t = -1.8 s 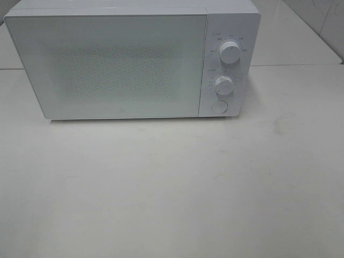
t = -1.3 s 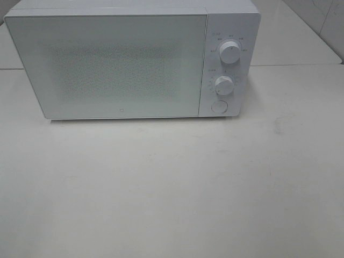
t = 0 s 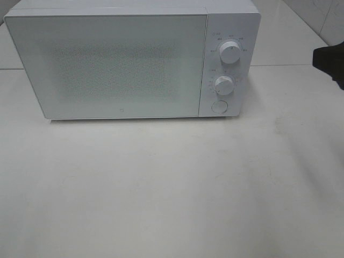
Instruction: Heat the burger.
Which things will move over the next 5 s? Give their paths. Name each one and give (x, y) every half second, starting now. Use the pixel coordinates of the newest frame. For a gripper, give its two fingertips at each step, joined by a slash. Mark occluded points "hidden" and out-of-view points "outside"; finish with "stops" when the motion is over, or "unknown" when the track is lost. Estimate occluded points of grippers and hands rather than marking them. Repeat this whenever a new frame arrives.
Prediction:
black robot gripper: (315, 57)/(317, 53) (279, 63)/(282, 58) (283, 90)/(286, 84) (257, 108)/(260, 103) (245, 120)/(248, 116) (247, 128)/(249, 124) (253, 128)/(253, 124) (251, 133)/(251, 129) (234, 124)/(234, 120) (226, 114)/(226, 110) (224, 110)/(224, 105)

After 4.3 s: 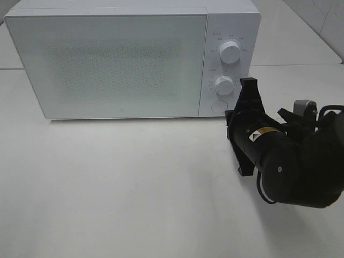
white microwave door: (111, 67) (111, 67) (111, 67) (111, 67) (111, 67) (111, 67) (111, 67) (106, 84) (84, 108) (77, 114) (76, 114)
black robot gripper: (228, 117)/(228, 113) (224, 110)/(224, 105) (223, 109)/(223, 105) (222, 109)/(222, 105) (220, 109)/(220, 105) (219, 108)/(219, 105) (219, 108)/(219, 104) (218, 108)/(218, 104) (220, 108)/(220, 104) (213, 111)/(214, 108) (205, 115)/(207, 112)

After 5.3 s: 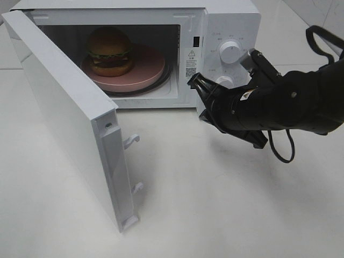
black robot gripper: (200, 118)/(203, 115) (216, 138)/(219, 135) (232, 158)/(235, 154) (247, 153)/(248, 148) (241, 138)/(237, 130) (227, 135)/(229, 133) (199, 122)/(201, 119) (168, 112)/(170, 109) (156, 112)/(157, 108) (145, 113)/(145, 105) (136, 110)/(134, 97)

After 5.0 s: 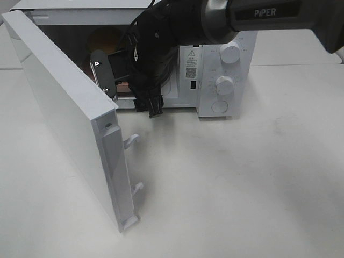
pink plate: (123, 68) (123, 69) (123, 69) (121, 72) (119, 74) (117, 75) (117, 74) (127, 77) (144, 86) (168, 101) (200, 114)
burger: (110, 52) (109, 52) (109, 53) (107, 55) (105, 57) (102, 58) (101, 56) (110, 59) (126, 67) (149, 78) (176, 88)
black robot gripper: (136, 110)/(134, 97) (136, 103)/(134, 91) (135, 96)/(134, 86) (135, 96)/(134, 88) (135, 97)/(134, 90) (135, 97)/(134, 91) (139, 94)/(138, 90) (152, 99)/(151, 94) (171, 111)/(171, 106) (201, 131)/(200, 126) (238, 153)/(234, 145)

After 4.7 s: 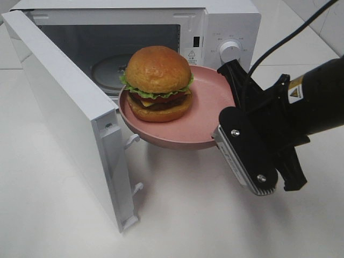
pink plate: (179, 108) (214, 118) (249, 129) (301, 115) (334, 110) hidden hidden hidden hidden hidden (337, 188)
burger: (158, 84) (188, 91) (218, 98) (275, 81) (321, 76) hidden hidden hidden hidden hidden hidden
black robot gripper: (214, 141)/(212, 135) (253, 161)/(249, 152) (291, 180)/(285, 169) (328, 167)/(324, 155) outside outside outside (336, 185)/(336, 177) (330, 188)/(332, 178) (325, 190)/(329, 179) (322, 191)/(327, 179)

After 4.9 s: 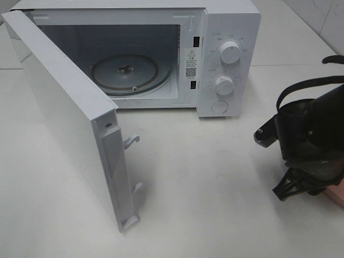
pink plate: (338, 189) (335, 181) (333, 173) (331, 167) stops
black robot gripper: (320, 191)/(326, 180) (329, 190)/(331, 179) (337, 188)/(336, 179) (343, 187)/(340, 178) outside outside outside outside outside outside outside

